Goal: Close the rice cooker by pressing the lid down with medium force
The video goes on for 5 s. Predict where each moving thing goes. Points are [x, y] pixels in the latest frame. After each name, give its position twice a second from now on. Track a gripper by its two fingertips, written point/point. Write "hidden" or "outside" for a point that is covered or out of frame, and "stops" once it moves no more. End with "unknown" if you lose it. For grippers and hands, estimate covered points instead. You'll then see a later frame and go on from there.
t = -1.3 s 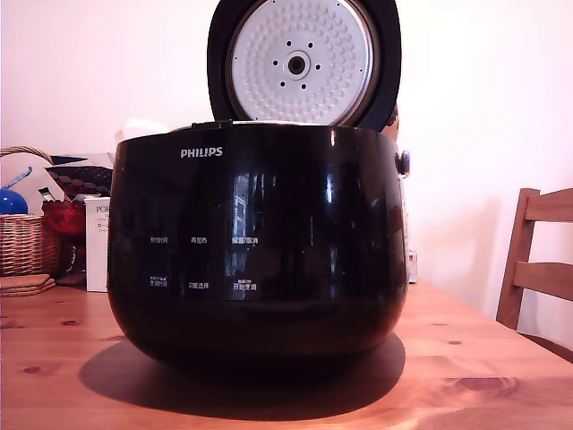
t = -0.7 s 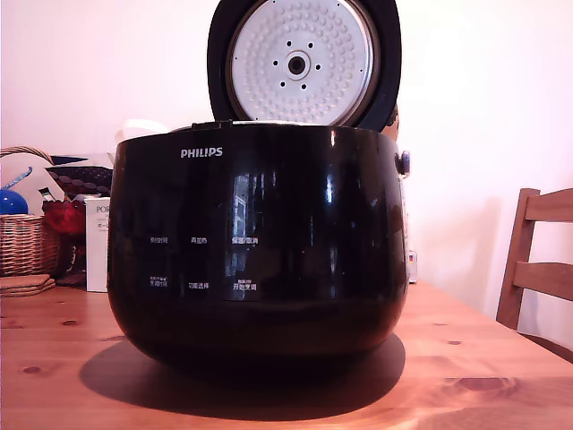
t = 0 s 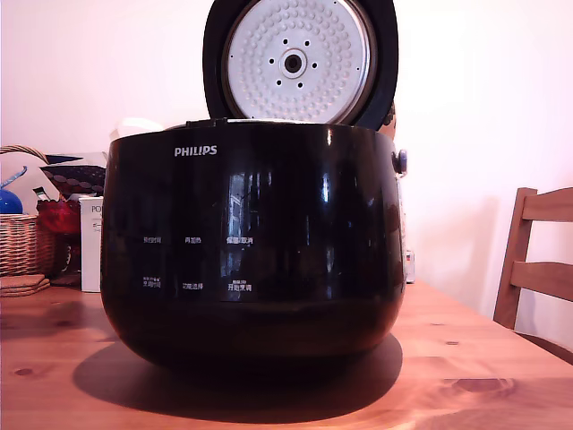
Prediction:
black rice cooker lid: [300, 57] [300, 57] [300, 57] [300, 57] [292, 57] [283, 58] [279, 60] [276, 62] [272, 63] [266, 64] [262, 69]

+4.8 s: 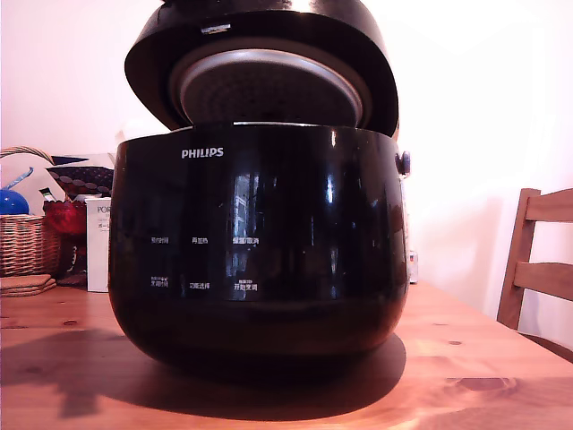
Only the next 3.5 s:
black rice cooker lid: [262, 63] [262, 79] [261, 95] [261, 97] stops
black robot gripper: outside outside [172, 77]/[186, 73] [177, 77]/[191, 73] [179, 82]/[194, 79] [209, 76]/[228, 72] [235, 63]/[243, 61] outside

